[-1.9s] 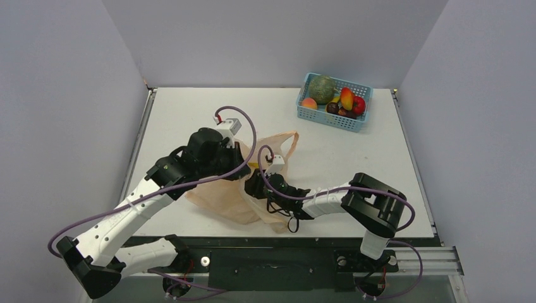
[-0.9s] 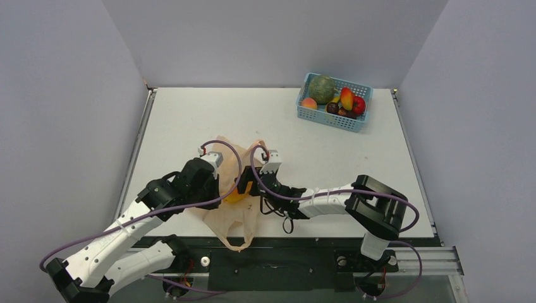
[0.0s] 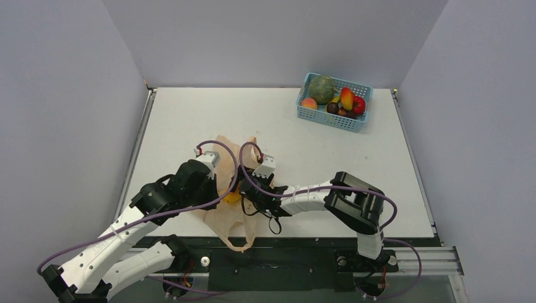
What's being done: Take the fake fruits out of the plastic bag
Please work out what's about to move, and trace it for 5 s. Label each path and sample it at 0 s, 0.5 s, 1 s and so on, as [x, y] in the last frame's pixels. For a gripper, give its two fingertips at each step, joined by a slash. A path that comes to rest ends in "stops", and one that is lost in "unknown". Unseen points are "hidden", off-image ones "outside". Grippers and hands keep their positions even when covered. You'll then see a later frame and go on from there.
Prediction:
yellow-orange fake mango: [234, 193] [233, 192] [236, 192] [242, 187] [248, 183] [290, 164] [334, 136] [341, 111] [333, 100] hidden hidden
robot's right gripper: [231, 180]/[251, 185] [230, 182]/[245, 185] [231, 182]/[246, 183] [237, 180]/[252, 179] [240, 178]/[255, 175] [280, 160]/[296, 160] [342, 130]/[357, 139] [352, 94]/[365, 102] [328, 86]/[340, 94] [326, 91]/[336, 100] [325, 94]/[342, 104]

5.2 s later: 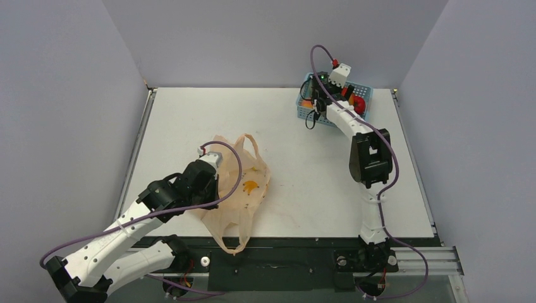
translucent peach plastic bag: [232, 192] [232, 192] [232, 191] [230, 185] [228, 179] [226, 184] [226, 188] [223, 189] stops
yellow fake banana: hidden hidden hidden hidden [231, 164] hidden hidden hidden hidden hidden [225, 179]
robot's left gripper: [218, 199]/[218, 199] [217, 199]/[218, 199] [217, 199]/[218, 199] [221, 189]/[222, 189] [231, 139]/[231, 139] [226, 196]/[227, 196] [219, 201]/[220, 201] stops
robot's right gripper: [324, 92]/[344, 101] [303, 119]/[325, 126] [277, 169]/[296, 167] [243, 180]/[260, 175] [237, 167]/[253, 168] [245, 172]/[262, 174] [240, 182]/[257, 177] [232, 178]/[248, 172] [227, 171]/[239, 167] [237, 171]/[240, 169] [243, 176]/[247, 175]

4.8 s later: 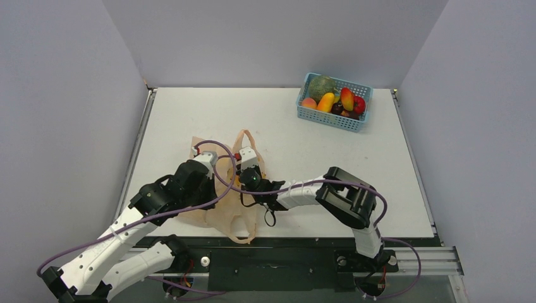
translucent peach plastic bag: [220, 187] [221, 187] [221, 187] [220, 187] [219, 187] [218, 187] [218, 187] [218, 187] [218, 187] [217, 186] [222, 161]
yellow fake banana: [222, 179] [229, 178] [250, 175] [285, 148] [319, 113] [353, 77] [354, 85] [352, 90] stops
robot's left gripper: [216, 199]/[217, 199] [214, 197]/[214, 197] [211, 196]/[211, 196] [206, 195]/[207, 195] [207, 196]/[208, 196] [207, 196]/[208, 196] [208, 196]/[208, 196] [208, 196]/[208, 196] [208, 196]/[208, 196] [209, 195]/[210, 195] [211, 142]/[211, 142]
robot's right gripper: [242, 173]/[246, 171] [243, 186]/[246, 184] [268, 186]/[272, 185] [311, 174]/[315, 174] [356, 124]/[359, 126] [364, 95]/[367, 97] [362, 105]/[365, 107] [351, 110]/[363, 117] [318, 144]/[333, 147] [298, 166]/[313, 166] [300, 161]/[315, 161]

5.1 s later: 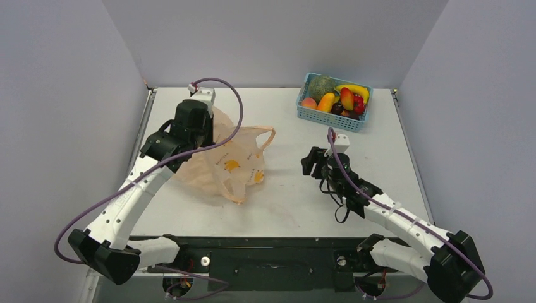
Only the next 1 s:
translucent peach plastic bag: [223, 157] [228, 139] [223, 135]
robot's left gripper: [208, 133]/[209, 133] [193, 120]/[211, 124] [178, 133]/[208, 133]
robot's right gripper: [302, 161]/[317, 161] [308, 162]/[324, 162] [315, 160]/[332, 160]

